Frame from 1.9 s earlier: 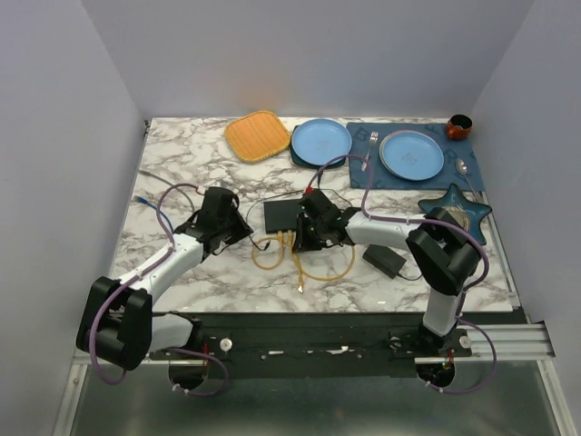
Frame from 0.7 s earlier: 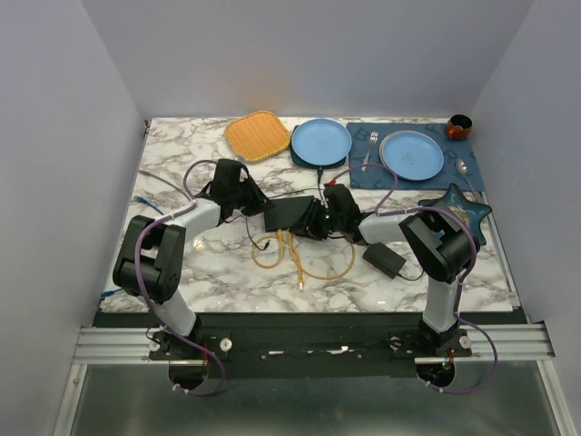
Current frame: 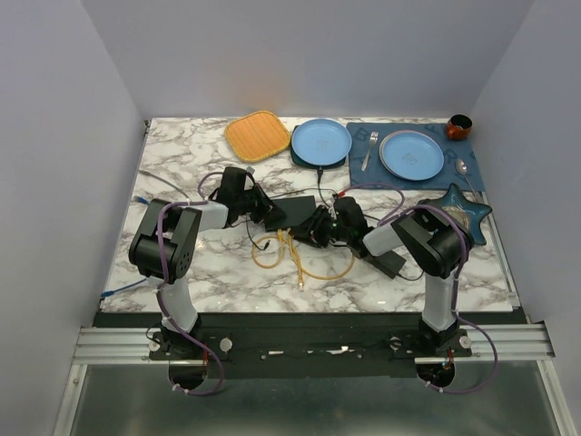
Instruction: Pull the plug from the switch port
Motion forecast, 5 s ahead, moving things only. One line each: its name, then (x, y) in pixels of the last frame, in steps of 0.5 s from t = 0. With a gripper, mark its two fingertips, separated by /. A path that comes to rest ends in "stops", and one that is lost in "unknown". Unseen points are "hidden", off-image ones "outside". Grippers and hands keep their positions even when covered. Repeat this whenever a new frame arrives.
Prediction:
long yellow ethernet cable: (322, 257) (322, 256) (322, 254) (321, 252) (321, 252) (321, 252) (323, 255) (330, 265) (338, 245) stops
short yellow ethernet cable: (277, 256) (277, 255) (277, 253) (276, 249) (275, 248) (276, 249) (277, 249) (281, 252) (280, 241) stops
robot's left gripper: (285, 213)/(285, 213) (284, 213)/(284, 213) (283, 213)/(283, 213) (283, 213)/(283, 213) (279, 218)/(279, 218) (281, 225)/(281, 225) (286, 227)/(286, 227) (285, 223)/(285, 223) (280, 223)/(285, 218) (307, 234)/(323, 235) (326, 250)/(331, 250)
robot's right gripper: (290, 232)/(294, 237) (287, 229)/(290, 233) (287, 225)/(289, 229) (287, 225)/(288, 226) (288, 226)/(288, 227) (289, 227)/(290, 228) (290, 228)/(290, 228) (298, 245)/(298, 245) (314, 210)/(315, 210) (322, 216)/(323, 216) (316, 222)/(316, 222)

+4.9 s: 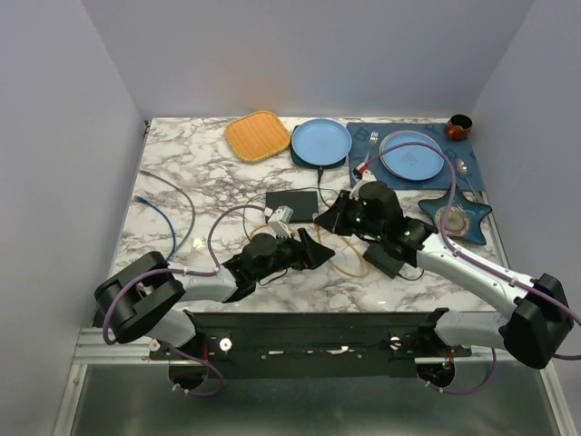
long yellow ethernet cable: (343, 250) (332, 236) (225, 163) (184, 197) (149, 209) stops
robot's left gripper: (319, 250)/(333, 251) (324, 232)/(324, 232) (212, 167)/(212, 167) (146, 212)/(164, 192) (205, 208)/(225, 188) (247, 242)/(266, 229) (258, 234)/(274, 223) (271, 241)/(286, 231) (277, 235)/(283, 227) (277, 232)/(280, 225) (278, 227)/(280, 220)
robot's right gripper: (317, 220)/(318, 220) (328, 210)/(335, 211) (338, 211)/(346, 212) (335, 220)/(342, 221) (324, 221)/(332, 222) (306, 201)/(308, 201) (304, 223)/(312, 223) (306, 234)/(312, 234) (302, 205)/(305, 206) (303, 197)/(305, 197) (301, 196)/(303, 196)

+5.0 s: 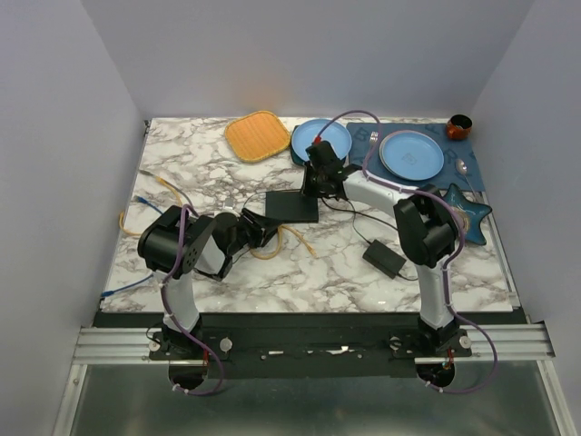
short yellow ethernet cable: (280, 241) (280, 241) (280, 241) (280, 240) (281, 239) (281, 239) (280, 243) (274, 241) (242, 230) (174, 211) (178, 235)
thin black power cord: (312, 216) (312, 216) (312, 216) (312, 216) (312, 216) (312, 216) (312, 216) (311, 215) (306, 212) (293, 210) (295, 210)
robot's left gripper: (278, 227)/(280, 220) (278, 226)/(280, 221) (277, 225)/(278, 220) (278, 222)/(278, 221) (278, 220)/(278, 220) (277, 220)/(277, 220) (276, 226)/(276, 226) (274, 230)/(274, 230) (234, 198)/(234, 198) (154, 185)/(154, 185) (155, 214)/(173, 191)
robot's right gripper: (301, 194)/(303, 195) (301, 201)/(303, 201) (300, 201)/(302, 201) (300, 201)/(302, 202) (303, 215)/(304, 215) (295, 225)/(296, 225) (290, 217)/(291, 217) (296, 214)/(298, 214) (315, 227)/(320, 227) (317, 226)/(322, 227) (326, 223)/(332, 223)

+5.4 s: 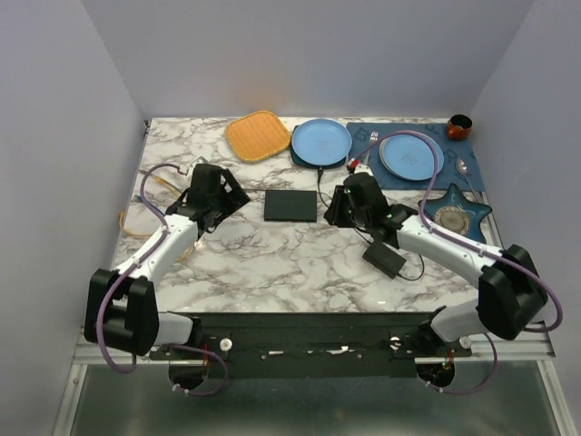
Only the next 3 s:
robot's left gripper: (224, 213)/(246, 198) (246, 210)/(252, 205) (259, 207)/(261, 206) (259, 209)/(261, 207) (260, 209)/(262, 207) (268, 236)/(270, 234) (246, 231)/(261, 222)
robot's right gripper: (326, 215)/(333, 215) (321, 207)/(321, 207) (315, 208)/(315, 208) (326, 224)/(326, 224) (317, 214)/(317, 214) (309, 244)/(309, 244) (323, 240)/(325, 240)

